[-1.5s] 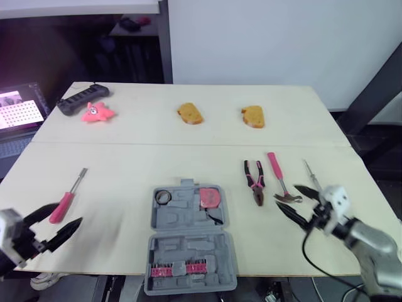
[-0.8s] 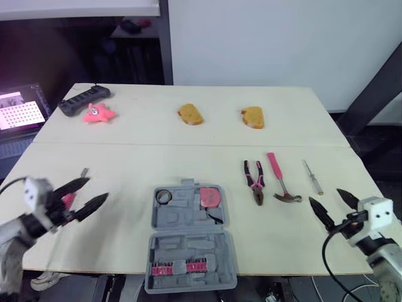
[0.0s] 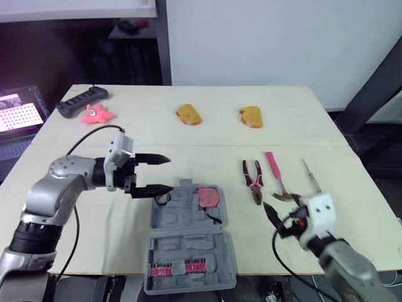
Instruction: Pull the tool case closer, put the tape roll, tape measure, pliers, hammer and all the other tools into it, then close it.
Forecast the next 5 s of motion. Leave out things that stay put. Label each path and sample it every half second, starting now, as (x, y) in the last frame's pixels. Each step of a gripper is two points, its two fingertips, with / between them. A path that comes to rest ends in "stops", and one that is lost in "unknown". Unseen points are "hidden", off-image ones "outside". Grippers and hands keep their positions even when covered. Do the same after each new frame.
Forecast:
pink and black pliers: (254, 182) (253, 181) (253, 181) (232, 168) (193, 174) (178, 214) (177, 215) (176, 216) stops
left gripper: (171, 160)/(174, 188) (165, 167)/(171, 195) (158, 174)/(169, 201) (145, 180)/(158, 205) (117, 196)/(133, 220) (101, 214)/(119, 237) (101, 216)/(119, 240) (103, 212)/(121, 237) (108, 211)/(125, 236) (113, 210)/(129, 235) (117, 211)/(130, 233)
right gripper: (263, 201)/(291, 194) (259, 197)/(276, 193) (255, 193)/(262, 192) (239, 179)/(243, 175) (210, 179)/(211, 172) (195, 213)/(196, 207) (194, 215)/(194, 209) (190, 217)/(191, 211) (183, 220)/(185, 215) (176, 223)/(178, 219) (182, 223)/(184, 219)

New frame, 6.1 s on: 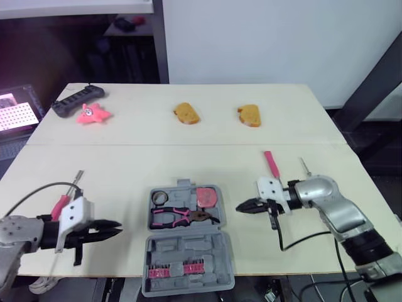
pink and black pliers: (180, 217) (180, 217) (181, 217) (181, 216) (183, 209) (185, 197) (188, 190) (191, 192) (192, 194) (195, 194) (196, 194)
grey tool case: (187, 240) (187, 239) (188, 239) (188, 238) (187, 230) (190, 216) (195, 208) (197, 209) (198, 213) (200, 213) (202, 213)
thin clear tester screwdriver: (310, 175) (311, 175) (312, 176) (313, 176) (315, 178) (317, 179) (319, 180) (319, 181) (320, 183) (322, 184) (323, 184)
left gripper: (122, 224)/(123, 230) (133, 227)/(134, 231) (145, 229)/(146, 232) (154, 230)/(155, 231) (155, 220)/(156, 221) (159, 207)/(160, 209) (164, 201)/(164, 202) (166, 201)/(167, 203) stops
right gripper: (236, 209)/(237, 208) (229, 217)/(231, 215) (223, 224)/(225, 222) (218, 229)/(220, 227) (218, 224)/(219, 223) (219, 210)/(221, 209) (222, 202)/(223, 201) (224, 204)/(225, 203) (225, 208)/(227, 207) (227, 208)/(229, 207) (231, 209)/(232, 208)

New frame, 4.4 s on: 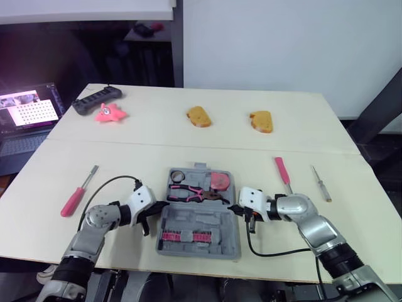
pink and black pliers: (194, 194) (196, 194) (195, 194) (191, 194) (187, 195) (184, 195) (186, 195) stops
grey tool case: (200, 213) (202, 213) (201, 213) (198, 213) (194, 213) (191, 213) (192, 213) stops
thin clear tester screwdriver: (322, 184) (323, 185) (321, 183) (317, 181) (310, 177) (306, 174) (309, 175) (312, 176) (314, 177) (309, 179) (291, 193)
left gripper: (169, 203)/(170, 204) (169, 202)/(170, 203) (151, 198)/(155, 204) (101, 194)/(119, 212) (76, 193)/(98, 206) (106, 172)/(123, 190) (155, 162)/(162, 186) (191, 155)/(192, 185) (180, 162)/(186, 192) (172, 164)/(183, 194) (174, 164)/(184, 194)
right gripper: (227, 208)/(228, 207) (230, 209)/(231, 208) (240, 211)/(243, 205) (272, 211)/(284, 192) (291, 199)/(310, 190) (291, 205)/(313, 198) (305, 210)/(332, 205) (313, 206)/(343, 202) (303, 176)/(322, 172) (298, 182)/(312, 179) (283, 197)/(294, 194)

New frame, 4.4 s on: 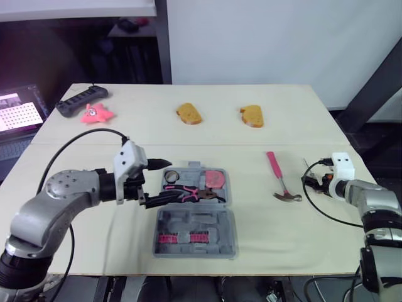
thin clear tester screwdriver: (313, 176) (295, 190) (277, 205) (259, 219) (253, 221) (249, 222) (250, 222) (254, 223) (256, 215) (255, 202) (258, 203)
left gripper: (172, 164)/(183, 194) (173, 164)/(184, 194) (175, 165)/(184, 194) (176, 165)/(185, 194) (166, 175)/(176, 204) (156, 185)/(167, 214) (144, 198)/(158, 228) (141, 197)/(155, 226) (145, 194)/(158, 223) (148, 191)/(161, 220) (149, 190)/(161, 220)
right gripper: (301, 179)/(315, 176) (286, 194)/(297, 191) (271, 208)/(279, 205) (256, 223)/(261, 220) (258, 221)/(256, 202) (255, 220)/(254, 191) (239, 216)/(260, 211) (248, 219)/(258, 219) (252, 214)/(257, 212) (250, 202)/(254, 199) (250, 204)/(256, 199)

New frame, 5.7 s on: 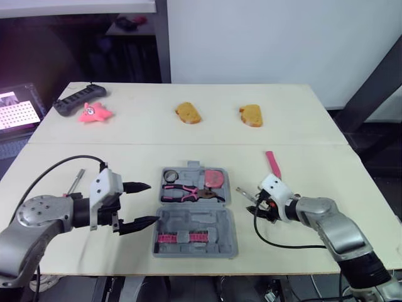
thin clear tester screwdriver: (258, 202) (261, 199) (223, 185) (203, 204) (185, 216) (182, 215) stops
left gripper: (151, 187)/(160, 217) (148, 189)/(158, 219) (128, 198)/(140, 227) (115, 220)/(133, 249) (104, 239)/(127, 264) (109, 239)/(131, 265) (111, 239)/(134, 263) (113, 235)/(135, 259) stops
right gripper: (246, 208)/(256, 196) (256, 199)/(260, 195) (219, 186)/(222, 182) (198, 206)/(199, 201) (180, 218)/(181, 213) (178, 217)/(178, 212) (175, 217)/(176, 212) (174, 213)/(175, 207) (175, 214)/(176, 209) stops

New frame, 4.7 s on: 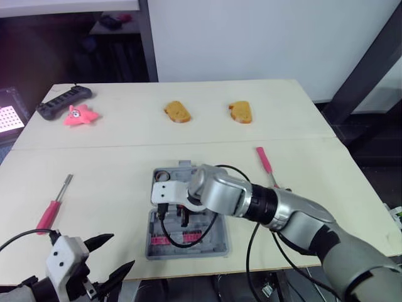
left gripper: (114, 235)/(135, 260) (113, 235)/(135, 259) (113, 235)/(134, 260) (114, 235)/(134, 260) (116, 236)/(137, 262) (116, 237)/(137, 262) (117, 234)/(137, 259) (119, 230)/(138, 255) (116, 227)/(134, 254) (114, 225)/(132, 253) (113, 222)/(130, 249)
right gripper: (176, 215)/(177, 211) (174, 215)/(174, 211) (172, 215)/(173, 211) (171, 216)/(172, 212) (172, 217)/(173, 213) (171, 217)/(172, 213) (172, 212)/(173, 208) (175, 205)/(176, 202) (173, 210)/(173, 208) stops

